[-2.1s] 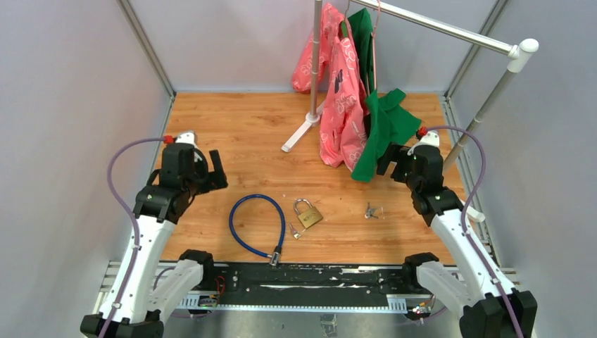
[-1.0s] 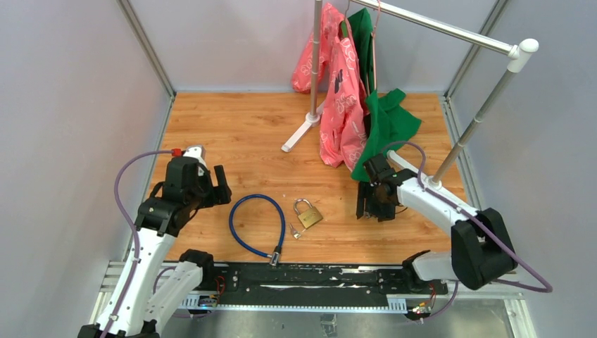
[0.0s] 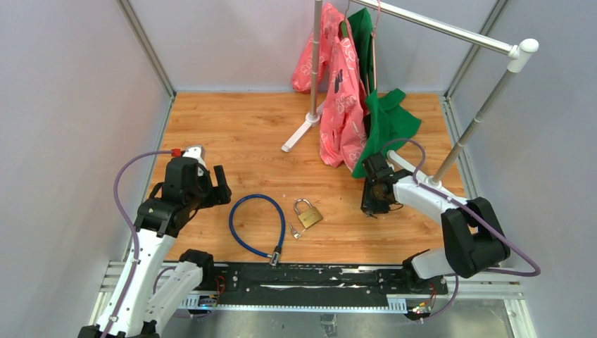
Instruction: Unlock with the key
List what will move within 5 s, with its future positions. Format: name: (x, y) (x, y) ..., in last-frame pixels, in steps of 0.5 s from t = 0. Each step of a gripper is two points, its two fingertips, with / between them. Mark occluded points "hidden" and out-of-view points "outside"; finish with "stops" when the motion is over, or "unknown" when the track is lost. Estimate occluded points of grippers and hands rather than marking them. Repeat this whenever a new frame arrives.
small silver keys on a ring: (372, 213) (372, 215) (372, 216) (373, 216) (373, 216) (372, 216) (372, 217) (372, 217) (372, 216) (370, 214) (360, 211)
robot's right gripper: (365, 210)/(375, 212) (367, 210)/(379, 213) (370, 210)/(382, 212) (372, 209)/(377, 210) (370, 209)/(374, 210) (364, 208)/(366, 208) (367, 210)/(382, 213) (367, 210)/(376, 212) (369, 209)/(374, 210) (368, 208)/(372, 209) (358, 205)/(362, 205)

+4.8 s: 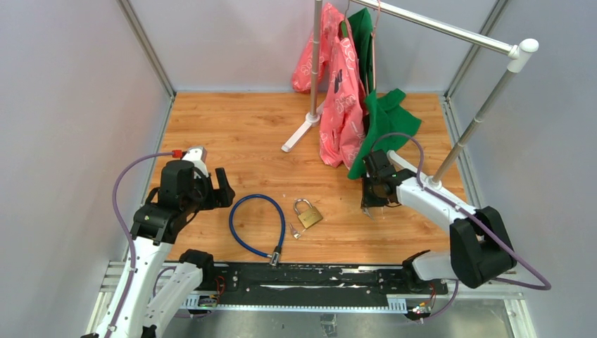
small silver keys on a ring: (367, 210) (352, 212) (335, 212) (318, 207) (306, 201) (301, 200) (300, 200) (300, 200) (300, 199) (298, 191) (294, 173)
robot's left gripper: (209, 195)/(234, 192) (213, 195)/(238, 193) (232, 195)/(252, 196) (246, 195)/(262, 195) (270, 194)/(285, 193) (285, 191)/(296, 190) (292, 190)/(301, 189) (296, 191)/(303, 190) (301, 188)/(301, 188) (295, 179)/(295, 179) (290, 159)/(290, 159)
robot's right gripper: (363, 205)/(367, 205) (348, 207)/(352, 206) (336, 212)/(340, 210) (315, 201)/(318, 199) (304, 200)/(305, 196) (300, 201)/(302, 196) (300, 202)/(301, 198) (300, 201)/(302, 196) (301, 201)/(302, 196) (298, 202)/(312, 178) (297, 185)/(312, 168)

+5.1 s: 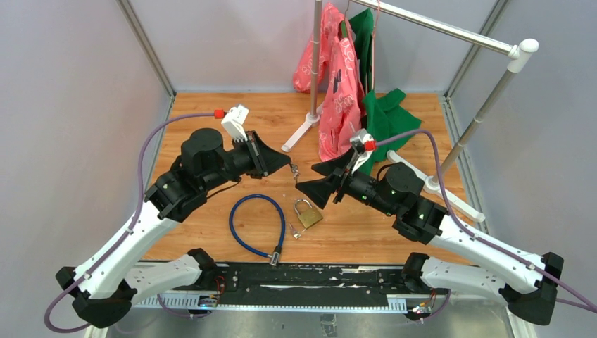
small silver keys on a ring: (294, 171) (289, 154) (288, 152) (286, 150) (285, 149) (285, 150) (282, 151) (280, 153) (281, 158) (309, 172) (340, 194)
robot's left gripper: (289, 157)/(289, 157) (283, 142)/(283, 142) (281, 138)/(281, 138) (279, 136)/(279, 136) (278, 135)/(278, 135) (277, 136)/(277, 136) (274, 136)/(274, 136) (273, 136)/(273, 136) (267, 138)/(273, 138) (252, 155)/(274, 159) (262, 189)/(284, 197)
robot's right gripper: (297, 183)/(311, 167) (288, 168)/(298, 155) (289, 155)/(295, 143) (283, 154)/(288, 144) (281, 153)/(283, 147) (279, 150)/(280, 145) (277, 148)/(278, 145) (277, 148)/(277, 147) (274, 152)/(274, 152) (306, 165)/(306, 165) (342, 188)/(342, 188)

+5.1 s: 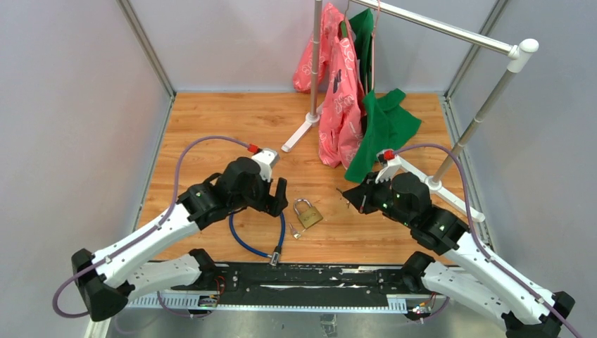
small silver keys on a ring: (344, 197) (350, 205) (357, 207) (362, 208) (363, 208) (366, 210) (369, 211) stops
brass padlock: (308, 214) (308, 214) (308, 214) hidden hidden hidden (312, 212) (318, 215) hidden (324, 219) hidden
robot's left gripper: (265, 191)/(287, 202) (266, 179)/(282, 204) (282, 154)/(289, 182) (306, 179)/(298, 204) (311, 197)/(298, 218) (318, 203)/(306, 223) (321, 203)/(314, 221) (334, 211)/(330, 227) (334, 205)/(329, 228) (330, 206)/(320, 226) (332, 208)/(322, 227)
robot's right gripper: (345, 192)/(345, 192) (351, 202)/(351, 202) (359, 203)/(359, 203) (365, 205)/(365, 205) (366, 206)/(366, 206) (369, 208)/(369, 208) stops

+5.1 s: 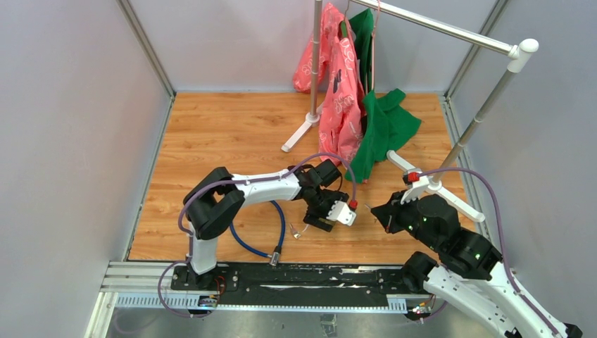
small silver keys on a ring: (371, 212) (371, 212) (374, 213) (375, 214) (373, 215) (373, 215) (373, 213) (375, 211) (374, 210) (371, 212) (358, 221)
brass padlock: hidden hidden (337, 230) (336, 230) (336, 229) (336, 229) (329, 221) (317, 192) (294, 186) (295, 193) (300, 200)
robot's left gripper: (333, 208)/(322, 228) (331, 212)/(323, 228) (344, 219)/(338, 239) (343, 217)/(337, 242) (342, 217)/(338, 238) (342, 220)/(338, 238) (338, 212)/(333, 232) (319, 180)/(322, 201) (286, 175)/(296, 195) (295, 183)/(298, 206) (300, 191)/(299, 215)
robot's right gripper: (373, 208)/(373, 208) (374, 209)/(374, 209) (377, 210)/(377, 210) (377, 211)/(377, 211) (375, 211)/(375, 211) (375, 211)/(375, 211) (376, 209)/(376, 209) (378, 208)/(378, 208) (377, 207)/(377, 207) (374, 208)/(374, 208) (360, 224)/(360, 224)

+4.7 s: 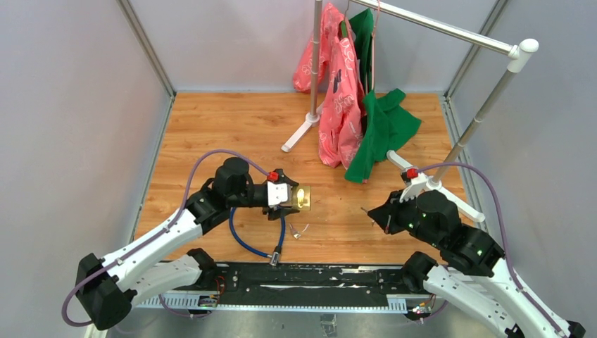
small silver keys on a ring: (368, 215) (352, 225) (343, 225) (341, 218) (339, 214) (339, 212) (340, 213) (339, 210) stops
brass padlock: (297, 197) (303, 202) (310, 199) stops
robot's left gripper: (298, 186)/(299, 210) (304, 194)/(301, 218) (316, 187)/(310, 213) (318, 188)/(311, 214) (318, 189)/(311, 214) (320, 190)/(313, 215) (320, 185)/(315, 211) stops
robot's right gripper: (370, 212)/(370, 212) (355, 225)/(355, 225) (343, 220)/(343, 220) (341, 212)/(341, 212) (338, 209)/(338, 209) (339, 208)/(339, 208) (342, 210)/(342, 210) (339, 207)/(339, 207) stops

